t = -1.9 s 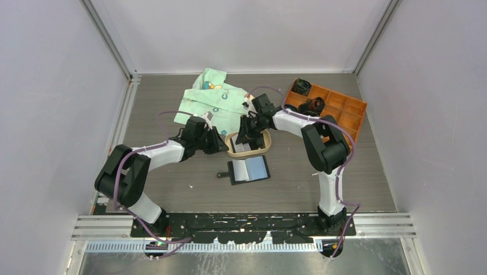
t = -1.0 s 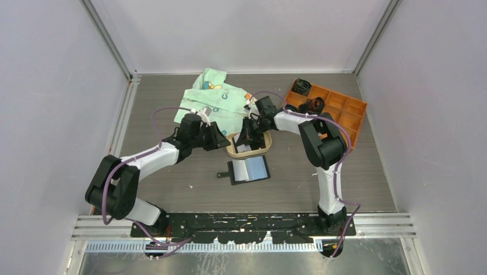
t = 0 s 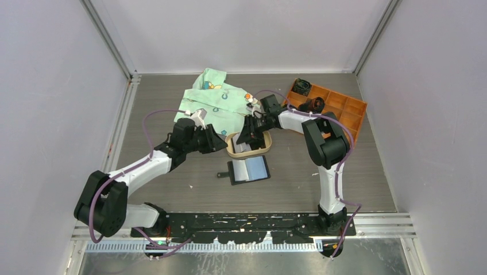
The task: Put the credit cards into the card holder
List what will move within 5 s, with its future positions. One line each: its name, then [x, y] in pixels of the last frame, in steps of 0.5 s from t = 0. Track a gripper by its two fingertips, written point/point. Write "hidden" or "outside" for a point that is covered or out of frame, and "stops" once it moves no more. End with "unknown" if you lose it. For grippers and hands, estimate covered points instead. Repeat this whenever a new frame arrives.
white credit card: [242, 141] [244, 140] [248, 138] [252, 135] [252, 134] [248, 139] [244, 147] [242, 153] [242, 153] [234, 159] [233, 167]
robot's left gripper: [222, 145]/[227, 144] [222, 145]/[227, 144] [221, 145]/[226, 144] [219, 146]/[226, 145] [217, 141]/[222, 145] [220, 140]/[222, 143] [226, 142]/[228, 144] [236, 141]/[237, 143] [238, 145]/[238, 145] [228, 149]/[228, 149] [229, 161]/[229, 161]
robot's right gripper: [237, 143]/[240, 144] [241, 142]/[243, 143] [247, 143]/[247, 143] [251, 137]/[251, 137] [250, 133]/[250, 133] [249, 139]/[249, 139] [241, 149]/[241, 148] [240, 154]/[240, 154] [240, 154]/[240, 154] [253, 156]/[254, 147] [272, 169]/[270, 158]

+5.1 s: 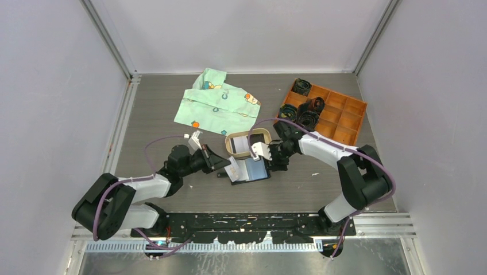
black card holder with clear sleeves: [248, 169] [247, 170] [242, 170] [236, 171] stops
robot's right gripper: [272, 170]/[270, 159] [267, 173]/[263, 163] [261, 177]/[256, 166] [257, 180]/[251, 170] stops

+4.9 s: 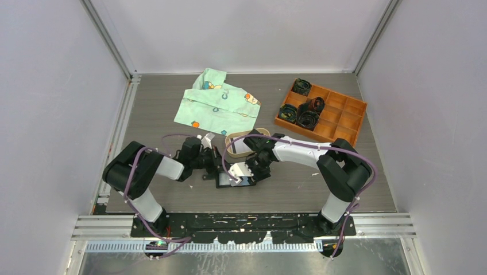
white credit card: [234, 177] [235, 176] [238, 176] [241, 175] [243, 175] [245, 174] [246, 172] [247, 169] stops
robot's left gripper: [233, 169]/[233, 169] [235, 168]/[235, 168] [235, 168]/[236, 168] [237, 168]/[237, 168] [236, 168]/[237, 168] [236, 168]/[238, 167] [234, 166]/[236, 165] [229, 168]/[232, 166] [222, 163]/[225, 162] [214, 170]/[217, 168] [215, 180]/[219, 177]
robot's right gripper: [257, 181]/[252, 172] [257, 180]/[252, 172] [253, 176]/[252, 175] [225, 181]/[225, 180] [229, 176]/[229, 175] [231, 173]/[231, 173] [235, 172]/[235, 171] [239, 171]/[239, 171] [245, 168]/[245, 165] [251, 162]/[255, 158] [250, 165]/[255, 163]

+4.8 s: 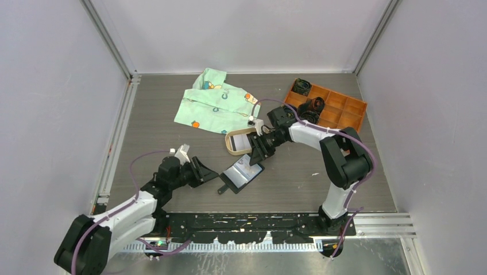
white credit card: [249, 168] [249, 168] [248, 168] [247, 167] [245, 167] [242, 170] [240, 173] stops
robot's left gripper: [213, 176]/[217, 174] [219, 179]/[223, 176] [222, 175]/[225, 173] [223, 173]/[226, 171] [219, 166]/[223, 164] [228, 171]/[232, 169] [231, 168]/[235, 167] stops
robot's right gripper: [250, 164]/[254, 162] [251, 167]/[255, 165] [251, 168]/[255, 166] [246, 166]/[249, 165] [244, 165]/[247, 165] [244, 164]/[246, 165] [240, 170]/[243, 170] [245, 170]/[248, 167] [251, 180]/[250, 165] [248, 184]/[246, 167] [249, 179]/[248, 164]

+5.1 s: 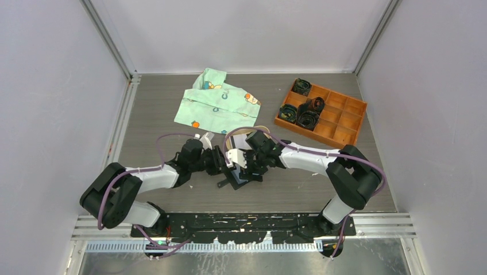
robot's left gripper: [232, 169]/[236, 167] [230, 169]/[234, 168] [229, 167]/[233, 166] [232, 165]/[235, 164] [235, 170]/[238, 169] [228, 171]/[231, 171] [221, 162]/[228, 162] [225, 168]/[229, 167] [233, 172]/[236, 171] [235, 168]/[239, 166] [235, 167]/[238, 165]
robot's right gripper: [249, 179]/[248, 163] [250, 177]/[249, 162] [249, 176]/[249, 162] [249, 178]/[249, 162] [256, 163]/[258, 152] [248, 161]/[251, 157] [250, 145]/[259, 131] [248, 162]/[251, 157] [242, 173]/[246, 169] [245, 169]/[249, 164] [241, 174]/[246, 165]

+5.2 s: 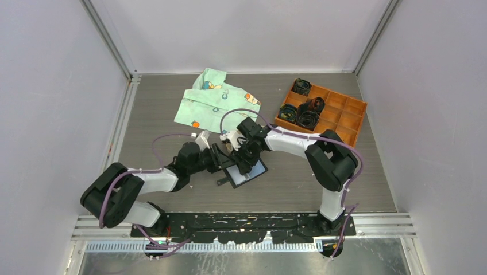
robot's left gripper: [232, 164]/[236, 162] [229, 168]/[233, 167] [229, 170]/[233, 168] [223, 164]/[229, 163] [213, 153]/[226, 153] [219, 151]/[228, 149] [227, 150]/[232, 148] [228, 150]/[232, 149] [228, 151]/[232, 149] [229, 150]/[233, 149] [225, 144]/[230, 143]
robot's right gripper: [241, 174]/[246, 166] [244, 169]/[245, 167] [245, 169]/[246, 168] [247, 161]/[249, 159] [241, 135]/[249, 129] [241, 138]/[249, 136] [237, 140]/[245, 139] [234, 136]/[240, 139] [233, 138]/[236, 140] [232, 144]/[237, 145] [237, 143]/[238, 143]

